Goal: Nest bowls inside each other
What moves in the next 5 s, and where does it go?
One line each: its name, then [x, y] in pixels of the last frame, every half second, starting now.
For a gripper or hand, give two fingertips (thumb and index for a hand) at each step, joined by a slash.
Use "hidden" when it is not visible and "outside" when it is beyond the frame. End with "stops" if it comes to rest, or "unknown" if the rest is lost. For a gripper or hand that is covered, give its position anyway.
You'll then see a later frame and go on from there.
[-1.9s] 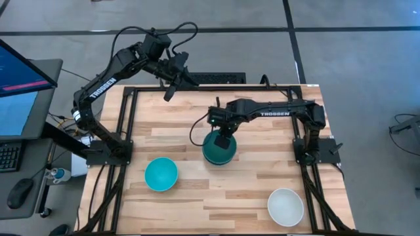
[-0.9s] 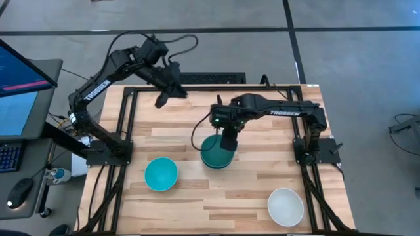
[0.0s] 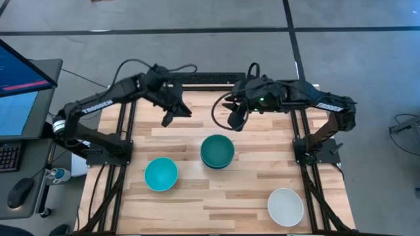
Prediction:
turquoise bowl: [161, 174] [161, 174] [161, 174] [161, 174] [161, 174] [161, 174] [161, 174] [166, 175] [171, 167] [187, 147] [210, 141]
robot's left gripper: [192, 114]/[191, 116] [174, 124]/[174, 126] [165, 145]/[165, 147] [160, 154]/[160, 156] [158, 156]/[158, 159] [162, 157]/[162, 160] [165, 160]/[165, 162] [169, 163]/[169, 163] [173, 155]/[173, 155] [187, 129]/[187, 129] [213, 122]/[213, 122]
robot's right gripper: [223, 105]/[226, 100] [208, 115]/[210, 109] [205, 112]/[206, 107] [205, 112]/[206, 107] [204, 112]/[206, 107] [204, 113]/[206, 108] [205, 118]/[206, 113] [208, 131]/[208, 126] [210, 134]/[209, 128] [225, 126]/[224, 120] [242, 124]/[241, 118]

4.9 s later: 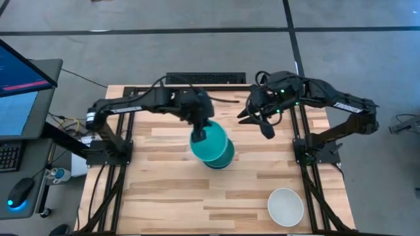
dark green bowl: [217, 151] [217, 151] [217, 151] [217, 152] [217, 153] [218, 154] [216, 156] [214, 159] stops
dark blue bowl: [217, 153] [217, 153] [217, 153] [217, 154] [217, 155] [218, 156] [216, 158] [214, 160] stops
turquoise bowl: [209, 141] [215, 140] [218, 144] [217, 149] [217, 151] [218, 151] [216, 153] stops
robot's left gripper: [210, 125]/[210, 125] [216, 126]/[216, 126] [219, 131]/[219, 131] [216, 139]/[216, 139] [219, 141]/[219, 142] [220, 139]/[220, 142] [218, 138]/[218, 141] [215, 141]/[215, 144] [216, 135]/[216, 138] [214, 134]/[214, 137] [217, 132]/[217, 135]
robot's right gripper: [239, 124]/[238, 118] [257, 122]/[256, 117] [260, 130]/[258, 125] stops

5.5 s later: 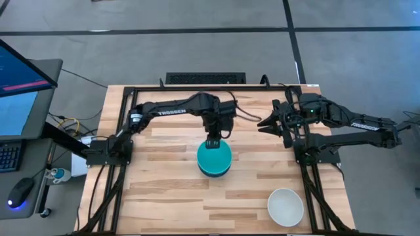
robot's left gripper: [217, 138]/[217, 141] [219, 137]/[219, 140] [237, 137]/[237, 140] [252, 150]/[251, 153] [254, 159]/[253, 163] [249, 138]/[248, 142] [244, 140]/[242, 144] [244, 146]/[241, 150] [243, 153]/[240, 156] stops
robot's right gripper: [258, 130]/[257, 125] [258, 131]/[257, 125] [260, 134]/[259, 129] [280, 140]/[277, 135] [282, 145]/[280, 140] [276, 173]/[272, 167] [268, 192]/[267, 187] [285, 201]/[285, 196] [279, 195]/[279, 190] [282, 196]/[282, 190] [280, 189]/[280, 184]

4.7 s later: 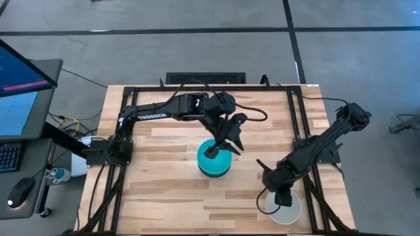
white bowl: [283, 205] [283, 205] [283, 205] [283, 203] [270, 197] [258, 179] [245, 167] [232, 158] [220, 148] [217, 152] [214, 158]
human hand: outside outside outside outside outside outside outside outside [1, 211]/[5, 205] [1, 201]/[9, 193] [2, 195]/[13, 185]
robot's left gripper: [243, 152]/[240, 155] [243, 151]/[240, 155] [243, 149]/[241, 153] [243, 147]/[241, 151] [244, 143]/[242, 147] [236, 126]/[234, 130] [225, 107]/[224, 111] [220, 95]/[220, 99] [206, 81]/[206, 85] [207, 86]/[207, 90] [205, 82]/[205, 85]
robot's right gripper: [281, 195]/[281, 190] [278, 187]/[279, 181] [278, 189]/[278, 184] [276, 189]/[276, 184] [272, 184]/[272, 184] [264, 167]/[264, 166] [249, 141]/[249, 141] [238, 139]/[238, 139] [229, 136]/[229, 136] [226, 141]/[226, 141] [222, 148]/[223, 147]

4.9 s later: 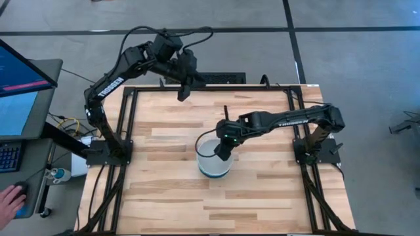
robot's left gripper: [206, 82]/[206, 86] [204, 83]/[204, 86] [205, 82]/[205, 86] [205, 82]/[205, 86] [205, 82]/[204, 86] [204, 80]/[204, 84] [202, 77]/[202, 81] [193, 78]/[193, 82] [155, 82]/[155, 85] [138, 95]/[137, 99] [138, 117]/[136, 122]
robot's right gripper: [223, 145]/[224, 144] [221, 151]/[222, 149] [220, 149]/[221, 147] [219, 149]/[220, 147] [221, 144]/[224, 140] [220, 147]/[225, 140] [219, 142]/[223, 136] [240, 143]/[242, 137] [262, 118]/[263, 113] [275, 113]/[274, 106] [287, 123]/[285, 117]

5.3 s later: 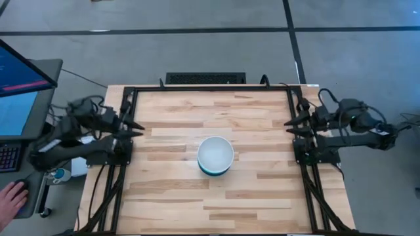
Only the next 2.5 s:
robot's left gripper: [146, 129]/[145, 133] [150, 142]/[148, 146] [155, 147]/[153, 150] [158, 146]/[157, 150] [161, 145]/[159, 148] [166, 132]/[166, 134]
robot's right gripper: [285, 131]/[283, 124] [283, 141]/[281, 135] [276, 144]/[274, 138] [268, 146]/[266, 140] [265, 143]/[264, 138] [264, 138]/[263, 133]

